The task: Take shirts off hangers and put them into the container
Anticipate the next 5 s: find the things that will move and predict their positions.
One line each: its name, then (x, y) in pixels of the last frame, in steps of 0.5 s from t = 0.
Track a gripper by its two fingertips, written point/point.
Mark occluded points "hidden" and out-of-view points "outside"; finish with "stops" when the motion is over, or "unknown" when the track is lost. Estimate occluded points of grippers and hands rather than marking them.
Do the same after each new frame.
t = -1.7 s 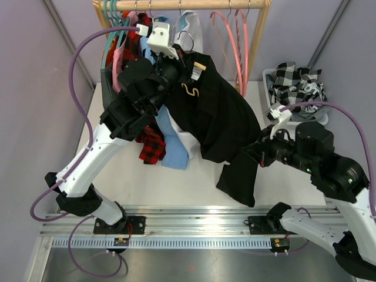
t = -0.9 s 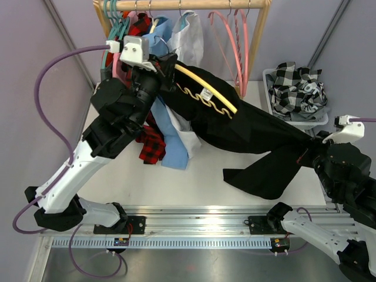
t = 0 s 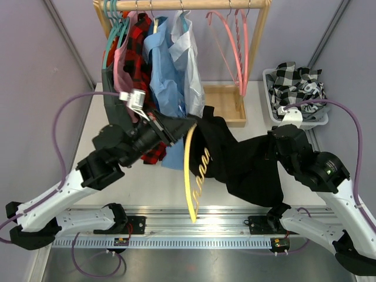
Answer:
yellow hanger: (196, 164) (191, 171) (194, 175) (208, 174) (219, 165) (221, 157) (225, 152) (237, 134) (242, 106) (218, 68) (216, 59)
robot's left gripper: (194, 118)/(194, 118) (200, 145)/(200, 145) (195, 142)/(195, 142) (198, 139)/(198, 139) (211, 132)/(211, 132) (209, 121)/(209, 121) (209, 121)/(218, 123) (177, 109)/(200, 114) (156, 124)/(178, 127) (148, 135)/(168, 137) (139, 140)/(158, 142)
robot's right gripper: (268, 144)/(268, 144) (255, 149)/(260, 148) (242, 147)/(264, 142) (223, 164)/(240, 156) (221, 172)/(239, 163) (236, 170)/(241, 167) (242, 170)/(243, 169) (264, 159)/(265, 158) (270, 139)/(271, 139) (239, 100)/(240, 99) (222, 74)/(223, 73)

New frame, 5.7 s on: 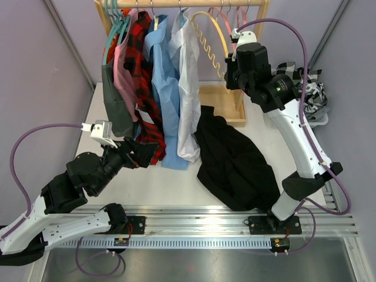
black shirt: (238, 163) (238, 163) (238, 163) (235, 158) (232, 150) (230, 144) (233, 147) (246, 134) (294, 108) (312, 85) (302, 81)
robot's left gripper: (138, 142)/(157, 143) (139, 142)/(159, 144) (142, 144)/(161, 145) (142, 146)/(161, 147) (138, 148)/(158, 149) (139, 149)/(158, 150) (139, 149)/(158, 150) (140, 149)/(160, 150) (142, 149)/(162, 150) (136, 147)/(155, 148) (137, 148)/(157, 149)
robot's right gripper: (228, 76)/(230, 76) (229, 111)/(254, 105) (232, 175)/(253, 177) (210, 169)/(228, 172) (206, 153)/(224, 155) (214, 139)/(231, 142) (224, 140)/(224, 140) (262, 128)/(262, 128) (315, 94)/(315, 94) (342, 42)/(342, 42) (311, 59)/(311, 60)

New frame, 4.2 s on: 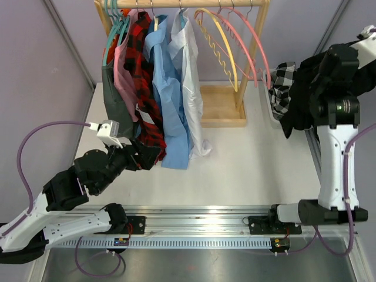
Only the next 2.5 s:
black shirt: (317, 88) (307, 82) (297, 85) (295, 90) stops
robot's left gripper: (140, 147)/(160, 148) (135, 148)/(154, 149) (138, 148)/(158, 149) (135, 152)/(154, 153) (133, 152)/(152, 153) (130, 152)/(148, 154)
robot's right gripper: (336, 63)/(336, 63) (334, 33)/(334, 33) (292, 92)/(292, 93) (287, 91)/(291, 95) (307, 42)/(323, 57) (247, 92)/(269, 94)

